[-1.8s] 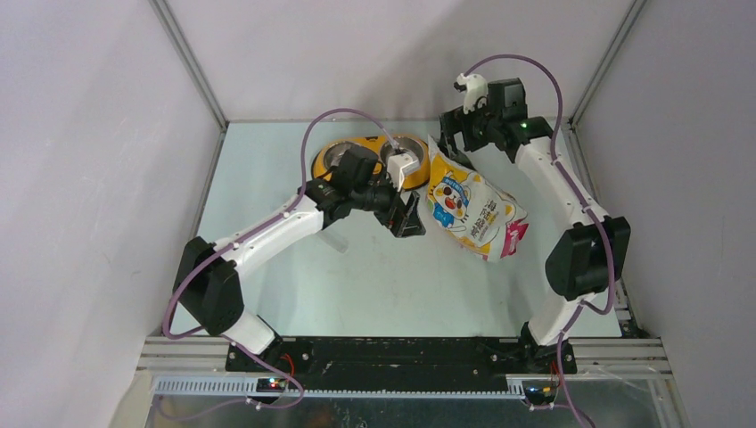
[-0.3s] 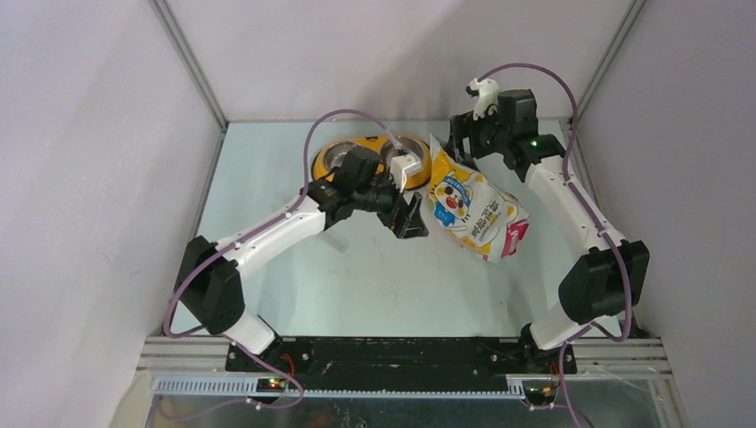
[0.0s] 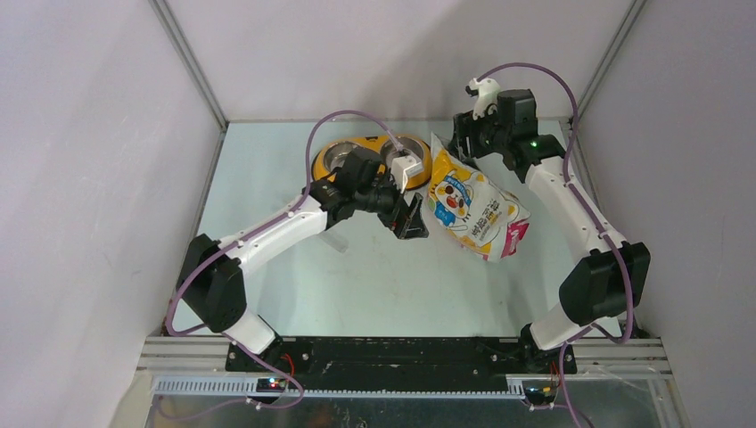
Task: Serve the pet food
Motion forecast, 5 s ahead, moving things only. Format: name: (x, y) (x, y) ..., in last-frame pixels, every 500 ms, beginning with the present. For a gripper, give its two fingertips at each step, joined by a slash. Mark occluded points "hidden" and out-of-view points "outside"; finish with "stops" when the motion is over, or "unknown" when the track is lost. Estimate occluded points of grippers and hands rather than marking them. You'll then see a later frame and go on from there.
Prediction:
robot's right gripper: (451, 146)/(469, 138) (456, 143)/(457, 143) (458, 145)/(458, 145) (457, 145)/(459, 145) (453, 147)/(472, 139) (460, 158)/(480, 148) (471, 162)/(492, 151) (477, 167)/(500, 157) (481, 171)/(504, 161) (487, 174)/(511, 163) (488, 175)/(512, 164)

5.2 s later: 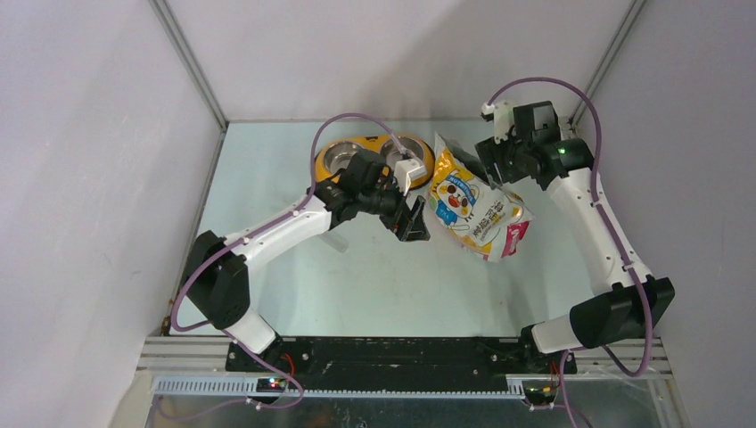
robot's right gripper: (489, 178)/(513, 166) (491, 177)/(515, 165) (496, 184)/(520, 171) (502, 190)/(527, 175) (508, 188)/(533, 175) (505, 197)/(528, 183) (509, 199)/(532, 182) (494, 167)/(521, 145) (460, 183)/(481, 162) (461, 183)/(477, 168) (472, 177)/(472, 177)

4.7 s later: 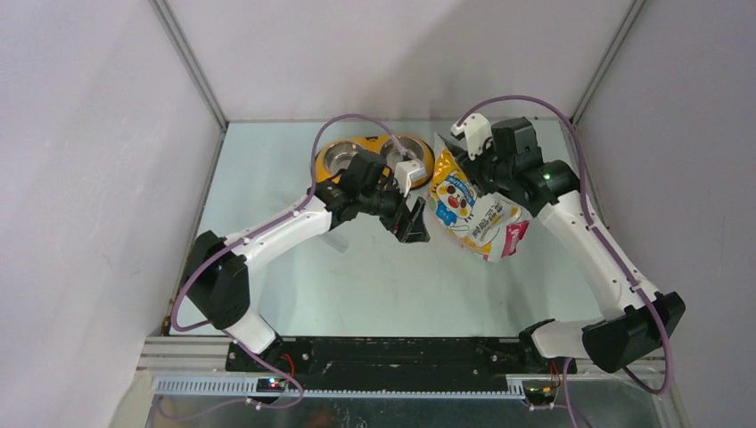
robot's right gripper: (468, 180)/(480, 170) (469, 177)/(469, 177) (462, 181)/(463, 180) (450, 160)/(468, 147) (450, 155)/(463, 148) (453, 150)/(453, 150) (458, 146)/(458, 146) (452, 142)/(461, 140) (459, 143)/(479, 135) (493, 179)/(516, 161) (500, 209)/(517, 189)

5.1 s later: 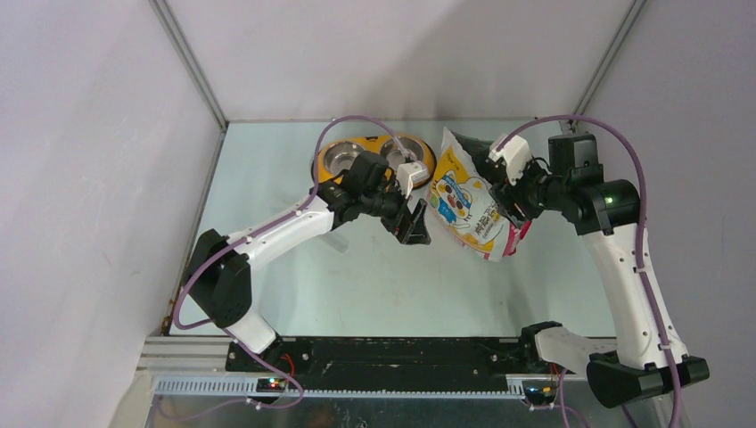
printed pet food bag: (481, 195) (481, 195) (480, 195) (480, 195) (481, 195) (481, 195) (481, 195) (483, 195) (493, 192) (501, 190) (504, 187)
robot's left gripper: (414, 222)/(430, 241) (414, 223)/(430, 241) (414, 223)/(430, 242) (414, 223)/(431, 242) (414, 223)/(431, 242) (414, 223)/(430, 242) (414, 224)/(431, 242) (414, 224)/(431, 242) (414, 224)/(431, 242) (414, 224)/(430, 242) (393, 197)/(414, 214)
robot's right gripper: (499, 210)/(515, 190) (498, 208)/(510, 192) (501, 203)/(501, 202) (498, 203)/(498, 203) (494, 182)/(513, 160) (505, 150)/(528, 133) (499, 154)/(518, 141) (511, 149)/(511, 149) (527, 140)/(527, 140) (523, 135)/(523, 135) (509, 119)/(530, 107)

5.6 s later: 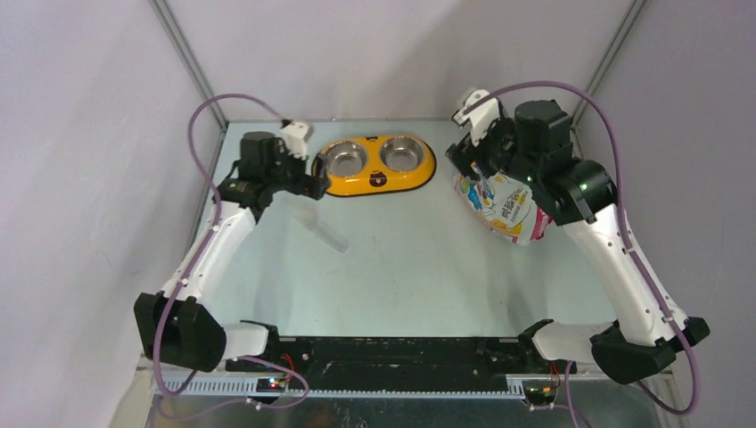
clear plastic scoop: (317, 226) (317, 226) (317, 226) (317, 226) (317, 228) (319, 229) (321, 229) (323, 228) (335, 226) (329, 228) (324, 229)
robot's left gripper: (301, 172)/(331, 183) (267, 199)/(297, 208) (253, 208)/(283, 213) (256, 205)/(284, 211) (257, 205)/(285, 212) (264, 207)/(287, 205) (289, 204)/(309, 197) (315, 205)/(326, 202) (363, 210)/(372, 211) (336, 192)/(361, 202) (284, 211)/(315, 212)
robot's right gripper: (451, 159)/(475, 131) (372, 221)/(383, 196) (333, 220)/(348, 203) (329, 246)/(341, 232) (330, 271)/(341, 259) (353, 206)/(369, 196) (399, 180)/(417, 167) (412, 168)/(431, 153) (418, 165)/(439, 147) stops

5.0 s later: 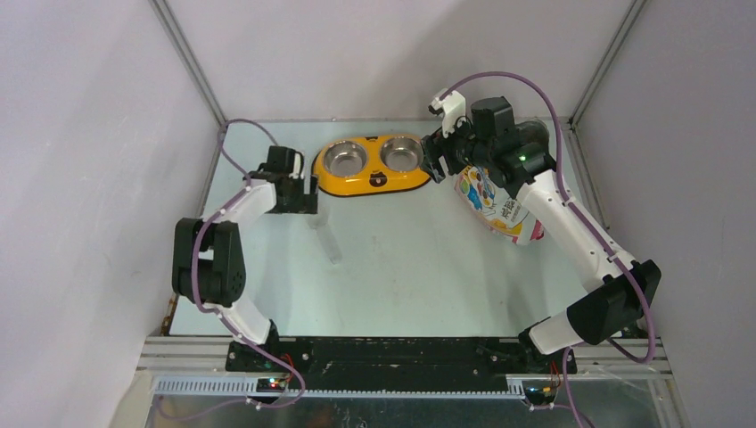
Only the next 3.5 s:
clear plastic scoop: (324, 229) (333, 225) (333, 225) (349, 230) (362, 232) (369, 235) stops
robot's left gripper: (284, 212)/(314, 212) (301, 219)/(327, 217) (320, 222)/(326, 221) (347, 224)/(348, 224) (364, 224)/(365, 224) (372, 228)/(372, 229) (371, 227)/(371, 227) (366, 222)/(379, 233)
robot's right gripper: (421, 166)/(442, 148) (421, 166)/(442, 148) (420, 166)/(441, 148) (404, 184)/(420, 168) (389, 207)/(402, 202) (385, 205)/(396, 202) (385, 213)/(392, 211) (388, 213)/(388, 213)

